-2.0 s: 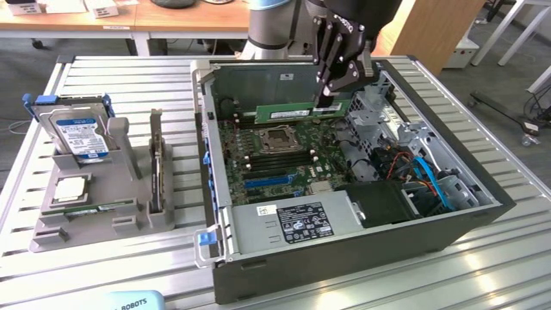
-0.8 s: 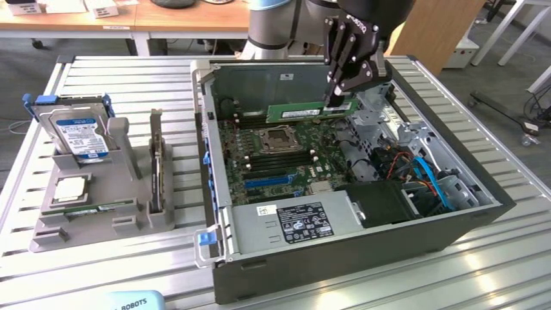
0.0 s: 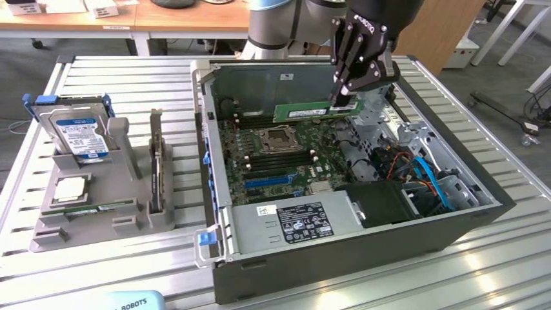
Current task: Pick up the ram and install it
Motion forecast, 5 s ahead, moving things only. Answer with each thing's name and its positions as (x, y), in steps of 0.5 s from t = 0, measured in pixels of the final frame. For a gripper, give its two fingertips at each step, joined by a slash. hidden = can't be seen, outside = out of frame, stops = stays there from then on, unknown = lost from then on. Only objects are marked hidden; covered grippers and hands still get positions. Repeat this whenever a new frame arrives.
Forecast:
green RAM stick: (319, 110) (324, 110) (329, 109) (333, 109) (335, 108) (337, 108) (337, 108) (333, 105) (329, 102) (325, 98) (321, 94)
gripper: (336, 102)/(337, 103) (341, 101)/(341, 102) (346, 101)/(346, 102) (350, 101)/(350, 102) (352, 101)/(353, 102) (353, 101)/(353, 102) (353, 101)/(353, 102) (351, 99)/(352, 100) (347, 94)/(347, 95) (343, 90)/(343, 91) (339, 87)/(340, 87)

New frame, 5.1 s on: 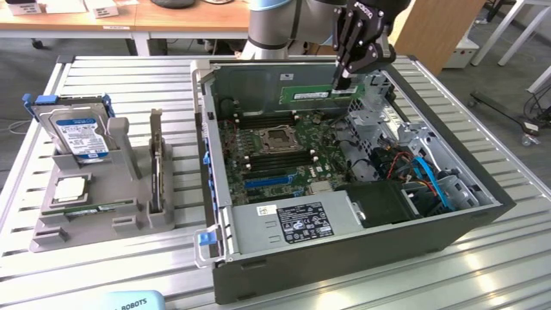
gripper: (339, 86)/(339, 87) (336, 83)/(337, 84) (336, 83)/(337, 84) (336, 83)/(337, 84) (336, 83)/(337, 84) (334, 83)/(334, 84) (330, 83)/(330, 84) stops

